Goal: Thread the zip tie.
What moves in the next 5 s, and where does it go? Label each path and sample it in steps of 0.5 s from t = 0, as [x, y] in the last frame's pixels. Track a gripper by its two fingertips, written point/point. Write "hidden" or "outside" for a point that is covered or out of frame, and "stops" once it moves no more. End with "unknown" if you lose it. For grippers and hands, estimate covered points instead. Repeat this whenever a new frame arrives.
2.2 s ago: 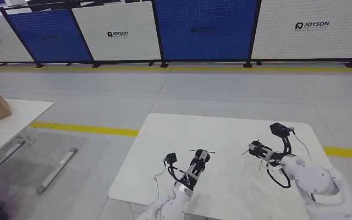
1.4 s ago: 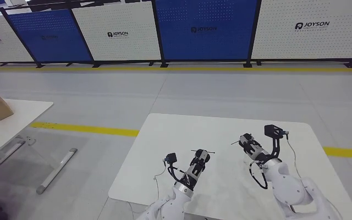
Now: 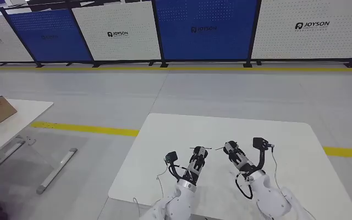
black zip tie: [226, 146] [225, 146] [224, 145] [223, 146] [223, 145] [221, 146] stops
robot's right gripper: [224, 143]/[224, 143] [223, 142]/[223, 142] [222, 142]/[222, 142] [222, 142]/[222, 142] [221, 142]/[221, 142] [219, 142]/[220, 142] [218, 142]/[218, 142] [217, 142]/[217, 142] [220, 141]/[220, 141] [218, 141]/[220, 142] [215, 143]/[220, 144]

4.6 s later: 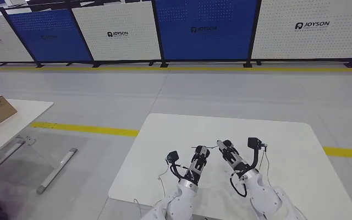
robot's left gripper: [206, 145]/[206, 145] [205, 144]/[205, 144] [208, 144]/[209, 144] [208, 144]/[208, 144] [205, 148]/[213, 145] [209, 146]/[210, 146] [212, 146]/[212, 146] [212, 147]/[213, 147] [205, 148]/[214, 145] [201, 148]/[214, 145] [208, 144]/[208, 144]

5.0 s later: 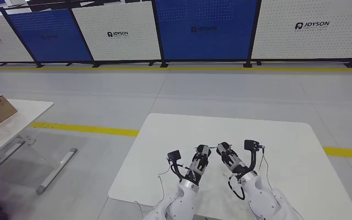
black zip tie: [221, 147] [220, 146] [219, 145] [219, 146] [219, 146] [219, 146] [219, 145] [216, 140] [217, 141] [220, 144] [221, 145]
robot's right gripper: [217, 144]/[217, 144] [215, 143]/[218, 144] [217, 148]/[232, 152] [217, 148]/[232, 152] [217, 148]/[232, 152] [217, 150]/[233, 153] [218, 154]/[237, 153] [218, 154]/[237, 153] [218, 154]/[242, 151] [216, 154]/[241, 148] [213, 155]/[238, 148]

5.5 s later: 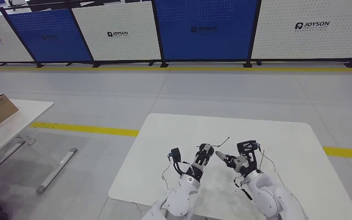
black zip tie: [208, 146] [210, 147] [212, 148] [214, 150] [215, 150] [215, 150] [213, 148] stops
black zip tie: [221, 145] [223, 145] [226, 147] [228, 148] [227, 149] [229, 149] [226, 147] stops
robot's left gripper: [209, 142]/[209, 142] [212, 143]/[212, 143] [214, 144]/[214, 144] [216, 146]/[216, 146] [216, 146]/[217, 146] [217, 146]/[217, 146] [215, 144]/[215, 144] stops
robot's right gripper: [214, 153]/[240, 147] [217, 151]/[233, 146] [216, 150]/[229, 146] [216, 151]/[226, 147] [220, 149]/[220, 149] [220, 150]/[220, 150] [218, 151]/[222, 149] [216, 151]/[226, 147] [220, 149]/[222, 149] [220, 150]/[220, 149] [216, 151]/[224, 148]

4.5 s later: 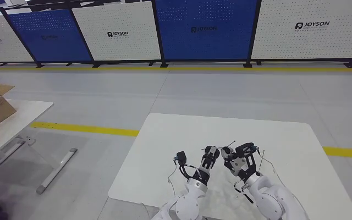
black zip tie: [226, 147] [226, 147] [227, 148] [225, 149] [224, 149] [224, 149] [223, 150] [223, 150] [223, 151] [218, 150] [213, 150]
robot's left gripper: [215, 144]/[215, 144] [215, 144]/[215, 144] [215, 145]/[215, 145] [216, 146]/[216, 146] [216, 145]/[216, 145] [216, 145]/[216, 145] [216, 144]/[216, 144] [216, 145]/[216, 145] [216, 146]/[216, 146] [210, 142]/[210, 142] [205, 141]/[205, 141]
robot's right gripper: [220, 150]/[220, 149] [216, 152]/[225, 148] [218, 150]/[224, 147] [221, 149]/[221, 149] [220, 150]/[220, 149] [219, 151]/[219, 151] [218, 151]/[218, 151] [218, 152]/[218, 151] [218, 151]/[218, 151] [223, 153]/[245, 146] [250, 155]/[271, 151]

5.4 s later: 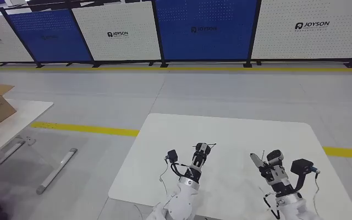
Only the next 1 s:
black zip tie: [203, 145] [195, 140] [196, 140]
black zip tie: [208, 150] [199, 143] [200, 144]
robot's left gripper: [205, 141]/[205, 141] [196, 136]/[196, 135] [197, 136]/[197, 136]
robot's right gripper: [249, 155]/[271, 151] [273, 152]/[287, 157] [274, 152]/[288, 157]

